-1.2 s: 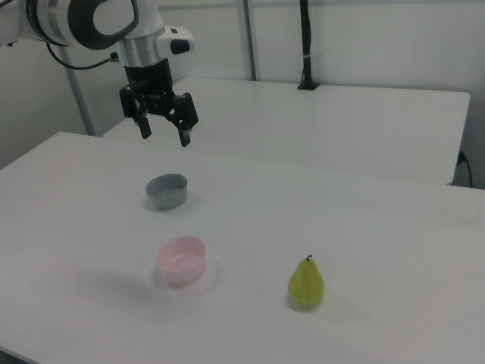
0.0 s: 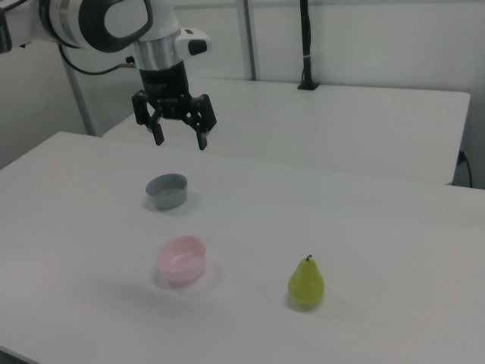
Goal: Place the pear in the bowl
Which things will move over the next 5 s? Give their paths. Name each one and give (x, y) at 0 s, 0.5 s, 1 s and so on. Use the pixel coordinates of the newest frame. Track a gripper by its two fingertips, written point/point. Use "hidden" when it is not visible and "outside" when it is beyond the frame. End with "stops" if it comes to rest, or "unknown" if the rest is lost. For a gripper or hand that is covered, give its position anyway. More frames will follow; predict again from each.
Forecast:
green pear: (306, 284) (306, 284) (306, 284) (306, 284) (306, 284) (306, 283) (307, 281) (270, 242) (232, 203) (190, 183) (178, 194)
gripper: (203, 148)/(164, 144) (240, 156)/(195, 159) (291, 190)/(245, 191) (312, 231)/(268, 231) (324, 264)/(282, 262) (328, 276)/(288, 274) (320, 278)/(295, 276) (305, 251)/(278, 249) (253, 202)/(227, 201) (201, 173)/(176, 172) (173, 191)/(150, 190)

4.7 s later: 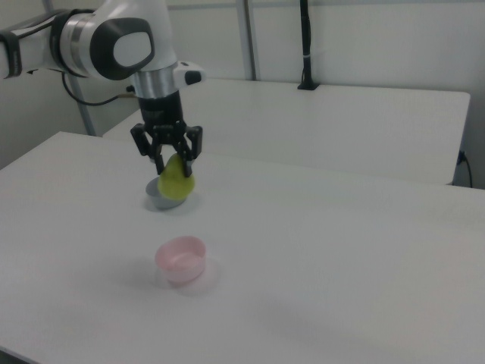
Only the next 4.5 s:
green pear: (176, 178) (179, 202) (182, 226) (184, 246) (186, 250) stops
gripper: (188, 175)/(164, 174) (173, 201)/(150, 200) (185, 231)/(163, 231) (195, 244)/(173, 243) (203, 245)/(175, 244) (204, 231)/(169, 229) (198, 189)/(162, 188) (200, 161)/(166, 157) (200, 150)/(165, 143) (198, 149)/(163, 142)

